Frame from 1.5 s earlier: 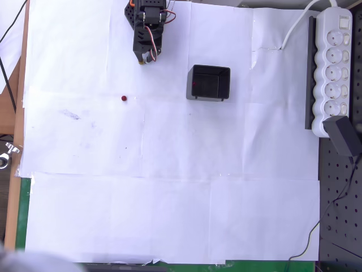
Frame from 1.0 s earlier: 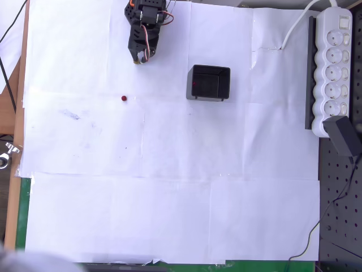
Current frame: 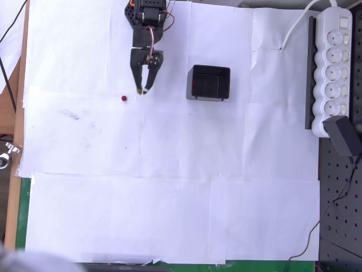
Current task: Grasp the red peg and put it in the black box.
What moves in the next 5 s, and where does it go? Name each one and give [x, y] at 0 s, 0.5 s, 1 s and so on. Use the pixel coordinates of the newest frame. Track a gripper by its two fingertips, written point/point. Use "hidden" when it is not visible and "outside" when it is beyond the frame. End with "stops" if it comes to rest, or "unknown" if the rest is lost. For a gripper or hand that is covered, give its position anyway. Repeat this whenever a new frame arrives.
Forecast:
black robot gripper: [140, 93]/[144, 93] [134, 97]/[139, 98] [128, 102]/[133, 102] [125, 102]/[138, 104] [124, 100]/[151, 105] [117, 98]/[144, 104] [119, 95]/[145, 101] [119, 96]/[145, 102] [119, 94]/[145, 99] [119, 94]/[145, 100] [118, 97]/[144, 102]

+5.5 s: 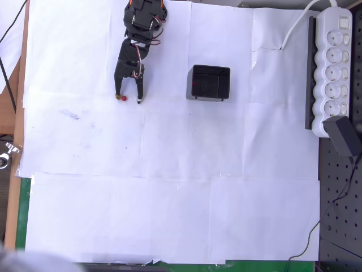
red peg: [124, 98] [124, 98] [121, 97] [120, 96] [125, 97] [159, 75] [203, 74] [212, 85] [202, 90] hidden [197, 87]
black robot gripper: [118, 98]/[139, 103] [116, 97]/[131, 102] [116, 97]/[125, 100] [116, 96]/[124, 98] [121, 96]/[129, 99] [155, 74]/[162, 76] [200, 72]/[207, 76] [213, 81]/[235, 90] [204, 85]/[245, 101] [180, 85]/[204, 95] [147, 87]/[152, 87]

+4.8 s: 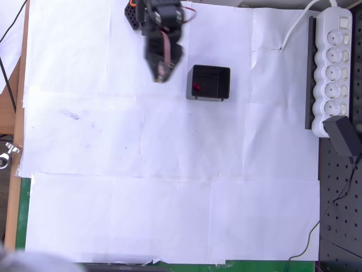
black robot gripper: [157, 80]/[162, 81] [133, 96]/[138, 97] [137, 84]/[142, 84] [140, 71]/[144, 71] [140, 63]/[145, 62] stops

